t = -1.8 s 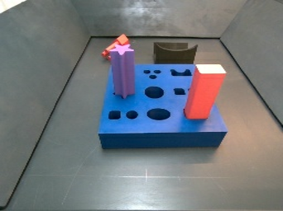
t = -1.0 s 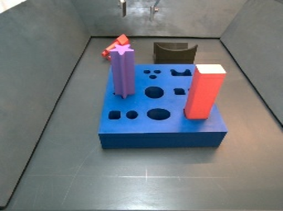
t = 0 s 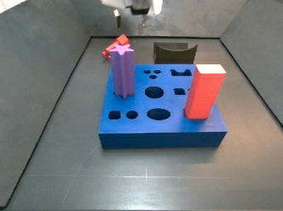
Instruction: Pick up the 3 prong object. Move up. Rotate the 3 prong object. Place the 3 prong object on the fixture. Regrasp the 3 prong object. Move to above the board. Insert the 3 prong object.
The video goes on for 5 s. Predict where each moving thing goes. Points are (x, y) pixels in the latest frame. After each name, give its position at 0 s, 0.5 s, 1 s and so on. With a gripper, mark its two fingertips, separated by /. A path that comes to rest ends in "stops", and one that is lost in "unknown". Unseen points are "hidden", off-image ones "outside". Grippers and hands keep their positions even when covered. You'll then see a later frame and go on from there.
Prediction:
red three-prong peg: (116, 47) (116, 47) (116, 47) (114, 46) (113, 43) (112, 40) (111, 36) (111, 34) (110, 33) stops
gripper: (141, 34)/(120, 29) (130, 46)/(111, 40) (128, 53)/(110, 46) (123, 51)/(115, 48) (122, 51)/(114, 48) (122, 49)/(114, 46) (121, 38)/(113, 35) (122, 39)/(113, 36) (120, 39)/(115, 35) (118, 39)/(117, 35) (116, 39)/(118, 35)

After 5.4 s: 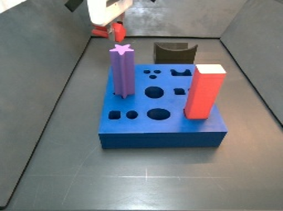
red three-prong peg: (110, 32) (112, 31) (114, 30) (115, 30) (115, 32) (116, 39) (116, 44) stops
gripper: (115, 39)/(120, 35) (113, 39)/(121, 35) (112, 38)/(122, 36) (112, 37)/(123, 36) (112, 37)/(122, 37) (112, 47)/(123, 47) (107, 50)/(130, 50) (106, 39)/(130, 38) (104, 25)/(129, 24) (104, 31)/(128, 27) (106, 33)/(125, 26)

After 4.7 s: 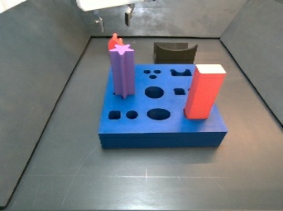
gripper: (105, 32)/(127, 26) (107, 33)/(124, 25) (111, 34)/(121, 25) (115, 34)/(117, 24) (120, 34)/(113, 25) (124, 33)/(109, 25) (127, 32)/(106, 27) (128, 30)/(104, 28) (128, 33)/(104, 32) (128, 44)/(105, 43) (129, 52)/(106, 51)

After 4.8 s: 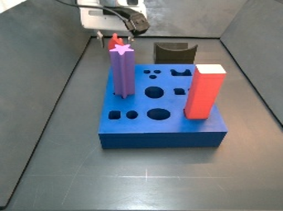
red three-prong peg: (116, 44) (116, 38) (115, 31) (115, 25) (113, 11) (117, 4) (124, 2) (132, 0) (145, 0) (157, 1) (166, 2)
gripper: (128, 49)/(105, 48) (123, 53)/(113, 53) (123, 44)/(112, 43) (123, 34)/(112, 34) (122, 20)/(110, 20) (120, 2)/(108, 1) (130, 1)/(117, 1) (143, 3)/(130, 4) (156, 4)/(142, 6) (167, 5)/(154, 6) (177, 5)/(163, 6)

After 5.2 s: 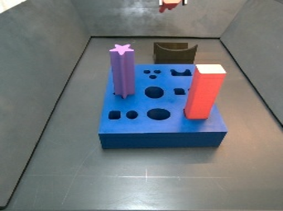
red three-prong peg: (170, 2) (176, 4) (175, 21) (176, 40) (175, 43) stops
gripper: (181, 5)/(167, 6) (188, 6)/(174, 7) (184, 28)/(171, 28) (183, 46)/(172, 46) (189, 47)/(166, 47) (194, 33)/(166, 33) (199, 12)/(168, 11) (204, 2)/outside (203, 2)/outside (201, 2)/outside outside

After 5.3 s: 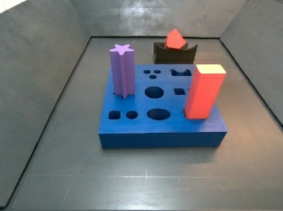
red three-prong peg: (175, 43) (175, 43) (175, 43) (175, 43) (175, 43) (175, 43) (176, 39) (178, 26) hidden hidden hidden
gripper: outside outside (194, 3)/(164, 1) (189, 25)/(161, 25) (187, 41)/(161, 42) (187, 47)/(162, 47) (181, 45)/(169, 45) (187, 25)/(174, 25) (192, 4)/(177, 3) outside outside

